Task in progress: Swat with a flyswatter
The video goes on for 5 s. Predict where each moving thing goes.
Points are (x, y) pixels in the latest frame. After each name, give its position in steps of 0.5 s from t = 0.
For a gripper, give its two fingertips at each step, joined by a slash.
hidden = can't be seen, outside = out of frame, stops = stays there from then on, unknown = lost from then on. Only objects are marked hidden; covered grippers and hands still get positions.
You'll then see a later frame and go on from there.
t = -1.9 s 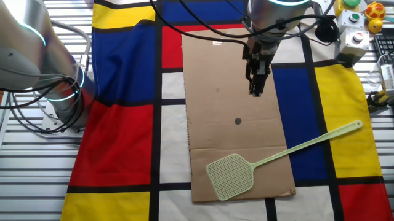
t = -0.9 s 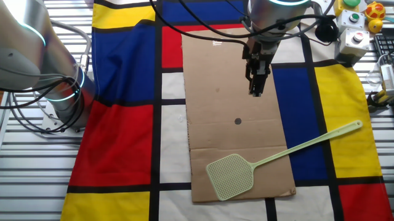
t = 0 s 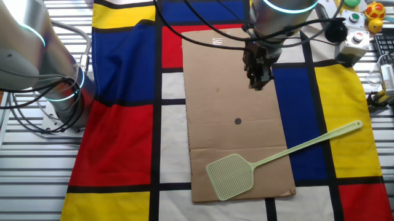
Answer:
gripper: (248, 69)/(254, 90) (252, 79)/(253, 82) (267, 100)/(267, 100) (282, 123)/(282, 123) (283, 123)/(283, 123) (286, 120)/(286, 120) (286, 120)/(286, 120) (286, 120)/(286, 120) (287, 124)/(287, 124) (300, 149)/(300, 149) (300, 150)/(304, 155)

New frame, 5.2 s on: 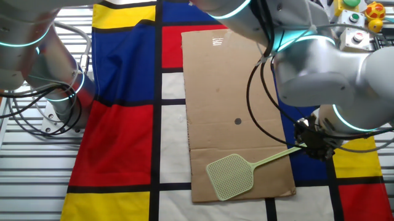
light green flyswatter: (284, 153) (284, 153) (284, 155) (285, 156) (286, 156) (290, 151) (297, 146) (303, 140) (306, 134) (306, 131) (306, 130)
gripper: (299, 147)/(303, 153) (297, 147)/(302, 155) (294, 146)/(302, 157) (294, 146)/(301, 156) (297, 149)/(299, 152) (303, 147)/(305, 150) (310, 144)/(311, 147) (315, 141)/(316, 144) (318, 136)/(318, 139) (318, 134)/(318, 137) (317, 132)/(317, 135)

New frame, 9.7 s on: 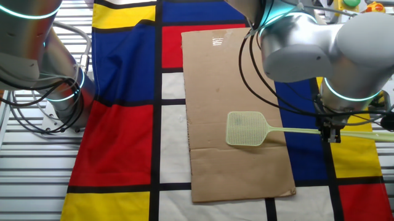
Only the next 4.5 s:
gripper: (324, 133)/(324, 136) (323, 133)/(323, 136) (323, 133)/(324, 136) (323, 131)/(324, 137) (324, 130)/(325, 135) (320, 122)/(320, 122) (287, 118)/(287, 118) (276, 125)/(276, 125) (272, 129)/(272, 129) (272, 129)/(272, 129)

